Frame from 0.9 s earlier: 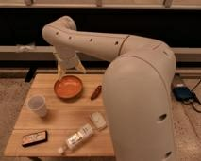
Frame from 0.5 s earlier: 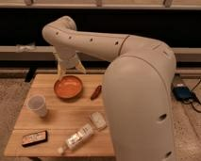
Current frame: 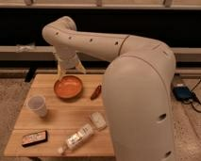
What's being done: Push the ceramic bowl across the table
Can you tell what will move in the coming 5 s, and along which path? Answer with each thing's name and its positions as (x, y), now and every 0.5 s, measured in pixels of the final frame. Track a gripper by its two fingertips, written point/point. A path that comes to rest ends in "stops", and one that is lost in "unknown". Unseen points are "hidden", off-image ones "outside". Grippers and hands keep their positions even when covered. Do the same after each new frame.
orange ceramic bowl: (68, 87) (68, 87) (68, 87) (68, 87) (68, 87) (68, 87) (69, 88) (69, 89) (70, 90) (73, 94) (76, 96)
robot's right gripper: (62, 80)/(84, 73) (62, 80)/(84, 73) (62, 80)/(84, 73) (62, 81)/(83, 73) (64, 86)/(83, 78) (69, 88)/(86, 80) (71, 91)/(88, 83) (74, 96)/(90, 87) (77, 99)/(94, 90) (81, 102)/(98, 93) (86, 105)/(104, 97)

